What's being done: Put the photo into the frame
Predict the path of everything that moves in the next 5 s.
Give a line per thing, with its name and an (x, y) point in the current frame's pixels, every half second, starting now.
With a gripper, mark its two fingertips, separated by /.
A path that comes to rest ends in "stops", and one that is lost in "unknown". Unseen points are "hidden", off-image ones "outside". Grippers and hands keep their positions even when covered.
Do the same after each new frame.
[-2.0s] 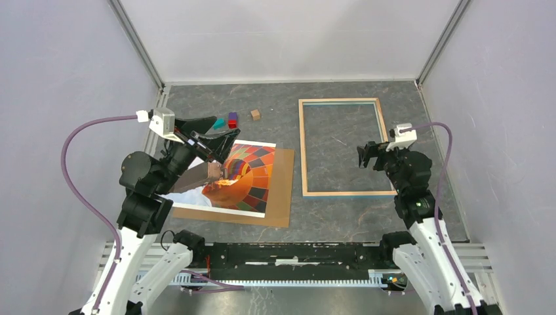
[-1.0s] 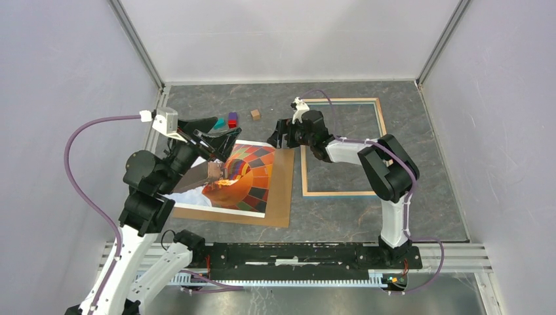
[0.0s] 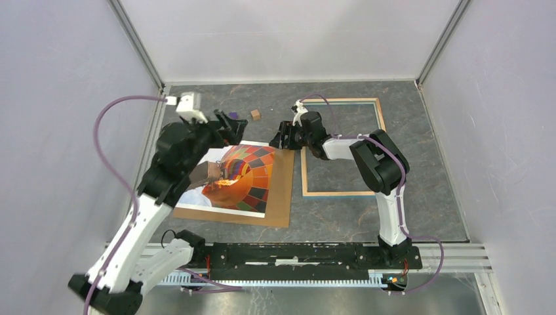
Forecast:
clear glazing sheet: (237, 180) (236, 181) (235, 181) (235, 181) (235, 181) (236, 181) (236, 181) (272, 165) (316, 156) (315, 154) (314, 152)
robot's left gripper: (223, 122)/(245, 120) (221, 180)/(242, 171) (224, 192)/(243, 180) (225, 188)/(244, 175) (229, 183)/(247, 170) (230, 181)/(248, 168) (230, 167)/(248, 155) (233, 120)/(252, 114) (283, 121)/(301, 118) (277, 133)/(297, 132) (281, 135)/(301, 136)
robot's right gripper: (271, 144)/(283, 144) (274, 145)/(283, 147) (272, 146)/(279, 149) (273, 144)/(282, 146) (269, 146)/(276, 149) (270, 146)/(272, 147) (275, 147)/(275, 147) (328, 131)/(328, 131) (360, 159)/(360, 159) (346, 183)/(366, 185) (342, 150)/(362, 150)

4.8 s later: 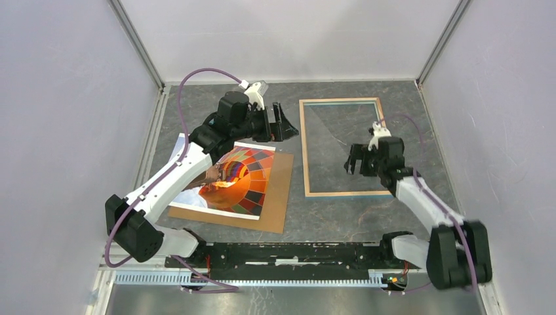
clear glazing sheet: (313, 152) (316, 150) (319, 149) (321, 147) (324, 145) (334, 145) (336, 140) (339, 140) (342, 141) stops
robot's left gripper: (278, 133)/(297, 132) (291, 145)/(311, 148) (294, 148)/(314, 152) stops
robot's right gripper: (346, 165)/(367, 166) (338, 140)/(350, 141) (325, 145)/(329, 147) (329, 145)/(329, 145) (352, 145)/(352, 145) (362, 148)/(362, 148) (370, 141)/(370, 141) (376, 141)/(376, 141) stops

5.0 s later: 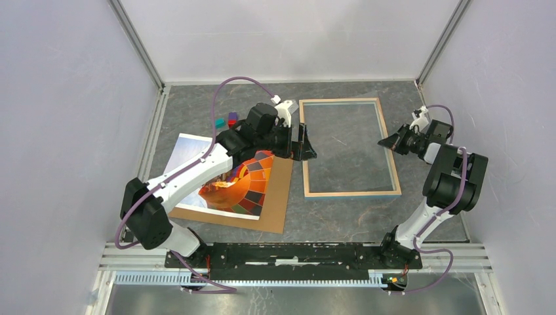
wooden picture frame: (347, 147) (342, 147) (338, 147) (337, 147) (334, 147) (331, 146) stops
clear glazing sheet: (344, 142) (340, 143) (337, 144) (336, 143) (334, 141) (331, 138) (323, 129) (311, 132) (315, 138) (324, 142) (326, 141)
robot's left gripper: (296, 151)/(316, 155) (298, 151)/(317, 156) (298, 151)/(317, 156) (298, 152)/(317, 156) (298, 152)/(317, 156) (296, 151)/(315, 154) (276, 141)/(295, 138) (262, 134)/(282, 129) (263, 134)/(283, 129) stops
robot's right gripper: (380, 142)/(380, 142) (372, 143)/(376, 145) (372, 142)/(372, 142) (370, 143)/(370, 143) (363, 141)/(367, 144) (363, 139)/(363, 139) (356, 118)/(356, 118) (327, 99)/(327, 99) (349, 140)/(349, 140) (357, 146)/(357, 146) (358, 141)/(358, 141)

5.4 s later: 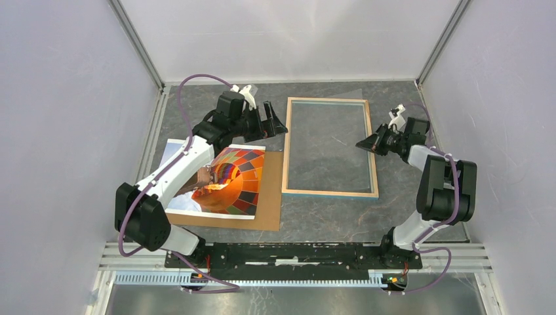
clear glazing sheet: (327, 141) (327, 141) (328, 141) (328, 141) (328, 142) (329, 144) (329, 146) (325, 141) (322, 132) stops
robot's left gripper: (268, 135)/(287, 130) (269, 134)/(288, 130) (269, 134)/(288, 130) (269, 135)/(288, 130) (270, 135)/(288, 131) (274, 139)/(292, 134) (278, 160)/(295, 150) (284, 165)/(298, 153) (283, 159)/(297, 148) (264, 135)/(281, 126) (266, 142)/(283, 132)
robot's right gripper: (358, 144)/(358, 144) (360, 146)/(360, 146) (361, 143)/(361, 143) (362, 143)/(362, 143) (363, 144)/(363, 144) (358, 143)/(364, 147) (358, 143)/(364, 147) (357, 141)/(357, 141) (348, 114)/(348, 114) (344, 111)/(344, 111) (350, 128)/(350, 128)

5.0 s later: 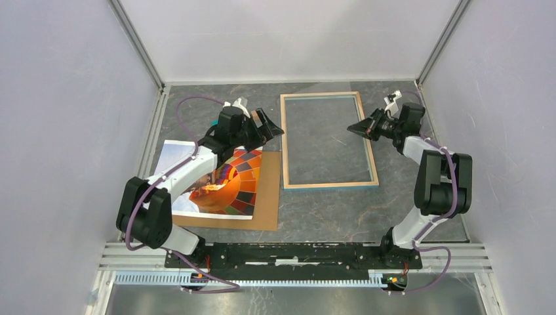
wooden picture frame: (326, 139) (326, 139) (326, 139) (326, 139) (326, 139) (326, 139) (326, 139) (326, 139) (328, 141) (333, 144) (335, 145)
clear glazing sheet: (321, 134) (324, 135) (325, 135) (325, 135) (325, 136) (326, 139) (326, 139) (326, 139) (328, 141) (333, 144) (335, 145)
robot's left gripper: (266, 141)/(283, 132) (268, 144)/(284, 134) (269, 145)/(285, 135) (269, 146)/(285, 136) (272, 148)/(288, 138) (275, 148)/(290, 138) (281, 153)/(298, 144) (288, 167)/(306, 160) (277, 155)/(296, 149) (288, 171)/(308, 166) (295, 171)/(316, 171)
robot's right gripper: (350, 128)/(350, 128) (356, 133)/(356, 133) (357, 129)/(357, 129) (356, 132)/(356, 132) (355, 131)/(356, 132) (362, 125)/(377, 131) (365, 150)/(382, 155) (366, 159)/(382, 166) (367, 167)/(383, 172) (368, 168)/(384, 173) (389, 168)/(412, 176)

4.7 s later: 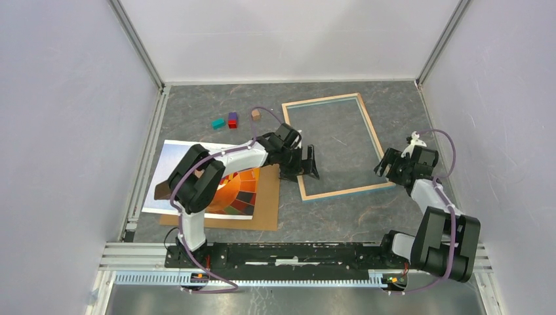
hot-air balloon photo: (206, 179) (206, 179) (206, 179) (206, 179) (206, 179) (205, 178) (204, 178) (210, 172) (252, 137) (352, 57) (326, 96)
robot's left gripper: (298, 180)/(318, 177) (278, 143)/(301, 144) (231, 142)/(256, 142) (229, 128)/(256, 130) (222, 124)/(250, 128) (213, 127)/(241, 129) (217, 128)/(245, 131) (218, 128)/(245, 131) (213, 129)/(241, 130) (207, 127)/(235, 127) (200, 127)/(228, 126)
robot's right gripper: (376, 169)/(394, 176) (377, 155)/(399, 160) (302, 188)/(317, 185) (250, 208)/(261, 207) (247, 218)/(254, 220) (247, 212)/(251, 214) (247, 210)/(252, 213) (245, 209)/(245, 209) (274, 165)/(274, 165) (334, 104)/(334, 104) (326, 177)/(326, 177)

